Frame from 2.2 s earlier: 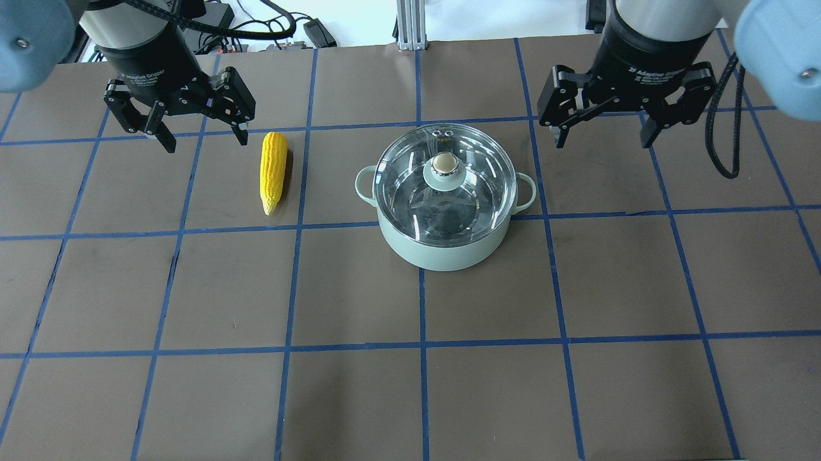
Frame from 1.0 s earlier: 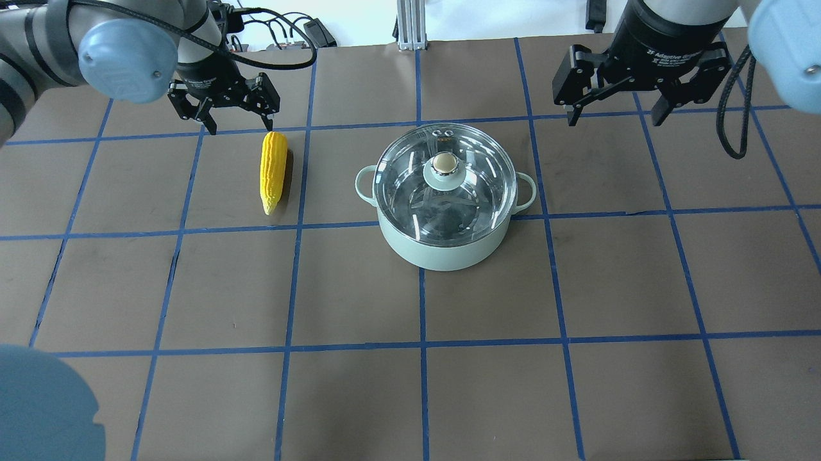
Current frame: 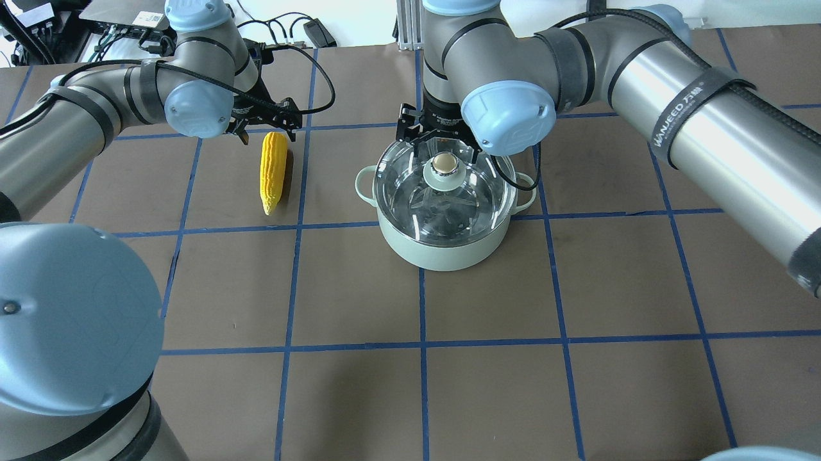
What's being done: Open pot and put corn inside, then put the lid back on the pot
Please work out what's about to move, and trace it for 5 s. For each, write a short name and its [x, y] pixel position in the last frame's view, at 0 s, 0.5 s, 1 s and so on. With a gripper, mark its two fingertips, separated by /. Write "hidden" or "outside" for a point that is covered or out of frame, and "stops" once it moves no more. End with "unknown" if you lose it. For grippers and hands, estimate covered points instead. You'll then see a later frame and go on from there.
yellow corn cob: [273, 170] [273, 170] [272, 171] [264, 171] [250, 171] [281, 165] [342, 158] [401, 154] [424, 166] [438, 182] [442, 178]
glass pot lid with knob: [445, 184] [445, 184] [445, 184] [445, 182] [453, 169] [571, 161] [609, 165] [627, 169] stops
robot's left gripper: [250, 141]/[293, 138] [254, 152]/[295, 149] [260, 160]/[288, 157] [260, 154]/[275, 152] [246, 155]/[262, 153] [270, 148]/[288, 147] [344, 136]/[363, 134] [392, 134]/[410, 131] [417, 148]/[435, 146] [428, 166]/[446, 164] [428, 151]/[457, 148]
robot's right gripper: [421, 154]/[474, 160] [419, 163]/[470, 168] [423, 164]/[470, 169] [433, 169]/[460, 172] [440, 147]/[469, 151] [552, 135]/[589, 138] [614, 142]/[653, 144] stops

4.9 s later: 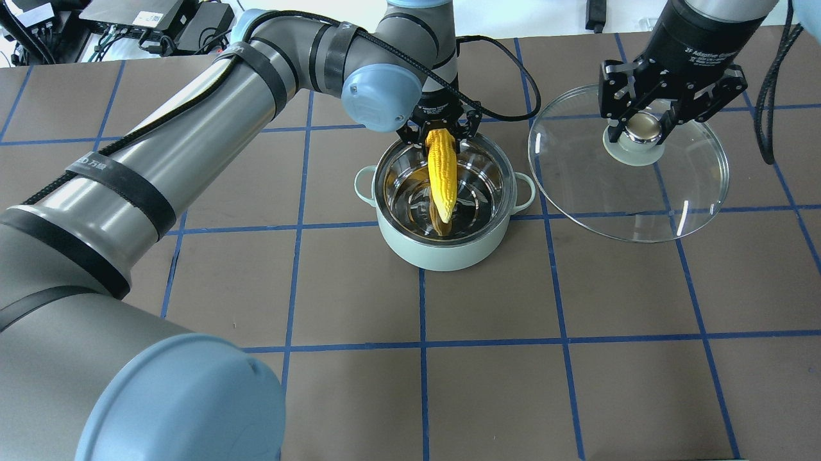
yellow corn cob: [443, 174] [437, 192] stops
glass pot lid with knob: [629, 163] [628, 163] [596, 162] [492, 162] [446, 167] [445, 175] [444, 182] stops
robot's left gripper: [430, 153]/[454, 150] [417, 143]/[463, 138] [348, 117]/[400, 110] [217, 89]/[274, 80] [174, 109]/[239, 100] [180, 129]/[245, 120] [191, 131]/[256, 120] stops
robot's right gripper: [616, 137]/[655, 139] [615, 137]/[655, 139] [606, 130]/[644, 132] [463, 133]/[495, 136] [429, 148]/[457, 152] [430, 162]/[458, 165] [432, 167]/[460, 170] [433, 169]/[460, 172] [434, 171]/[461, 174] [434, 173]/[461, 175] [428, 164]/[470, 166]

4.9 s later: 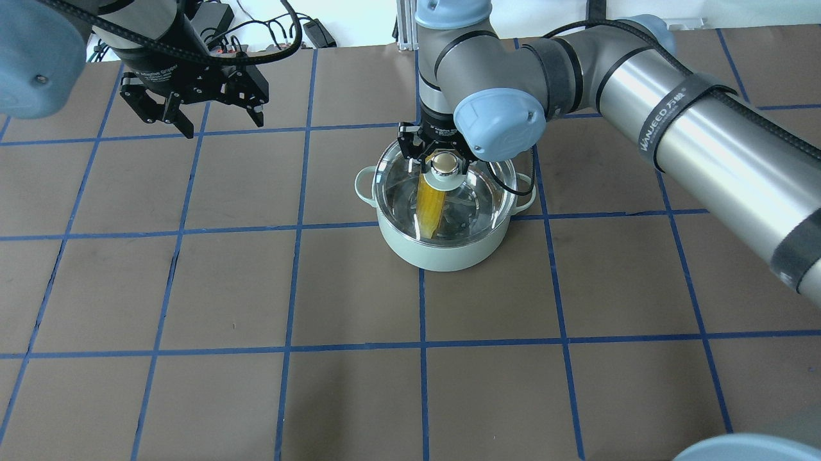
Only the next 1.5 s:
robot's right gripper: [432, 170]/[463, 171] [448, 134]/[509, 137] [557, 122]/[635, 120] [581, 120]/[661, 116]

